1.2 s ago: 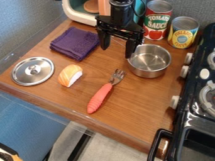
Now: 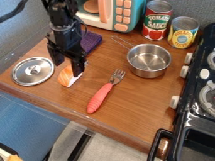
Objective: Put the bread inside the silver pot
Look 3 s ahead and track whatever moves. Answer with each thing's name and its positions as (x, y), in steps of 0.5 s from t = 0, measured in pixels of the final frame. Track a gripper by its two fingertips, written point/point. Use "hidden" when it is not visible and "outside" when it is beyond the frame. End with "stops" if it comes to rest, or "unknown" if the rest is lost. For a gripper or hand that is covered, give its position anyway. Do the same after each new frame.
orange and white toy sushi: (70, 76) (78, 65) (85, 55) (113, 49) (139, 55) (142, 62) (143, 63)
black robot gripper: (58, 65)/(76, 76) (67, 60)/(85, 69) (76, 55)/(94, 62) (105, 52)/(122, 58) (131, 57)/(147, 64) (132, 63)/(152, 71) (131, 51)/(154, 59)

